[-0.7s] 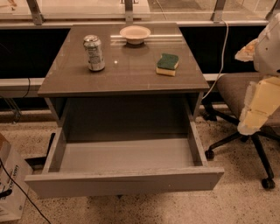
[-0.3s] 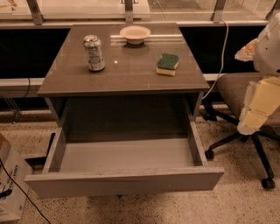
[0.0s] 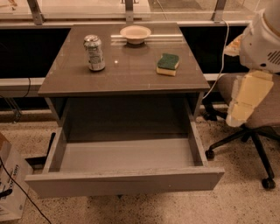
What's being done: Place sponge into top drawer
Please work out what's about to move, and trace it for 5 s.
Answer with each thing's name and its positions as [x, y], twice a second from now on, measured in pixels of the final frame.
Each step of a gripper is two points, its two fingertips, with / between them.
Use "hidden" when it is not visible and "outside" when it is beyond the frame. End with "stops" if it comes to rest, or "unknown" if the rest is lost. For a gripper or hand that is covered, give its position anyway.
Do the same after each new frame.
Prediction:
green and yellow sponge: [168, 64] [168, 64] [168, 64] [168, 64] [168, 64] [168, 64] [168, 64] [168, 64] [170, 62] [171, 61] [168, 71]
robot gripper: [232, 124]/[231, 111] [222, 112]/[221, 101] [200, 106]/[199, 95] [176, 99]/[176, 88] [163, 87]/[164, 75] [160, 82]/[163, 70] [158, 77]/[161, 66] [158, 73]/[161, 62] [161, 70]/[163, 59] [162, 73]/[163, 60] [161, 85]/[159, 72]

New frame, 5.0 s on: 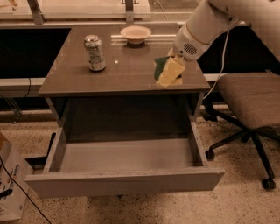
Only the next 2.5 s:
green and yellow sponge: [168, 71] [154, 106] [149, 127] [148, 141] [149, 147] [149, 147]
robot gripper: [161, 85]/[159, 72] [147, 121]/[144, 108] [141, 141]/[140, 128] [141, 154]/[140, 142] [142, 160]/[141, 147] [142, 160]/[141, 146]

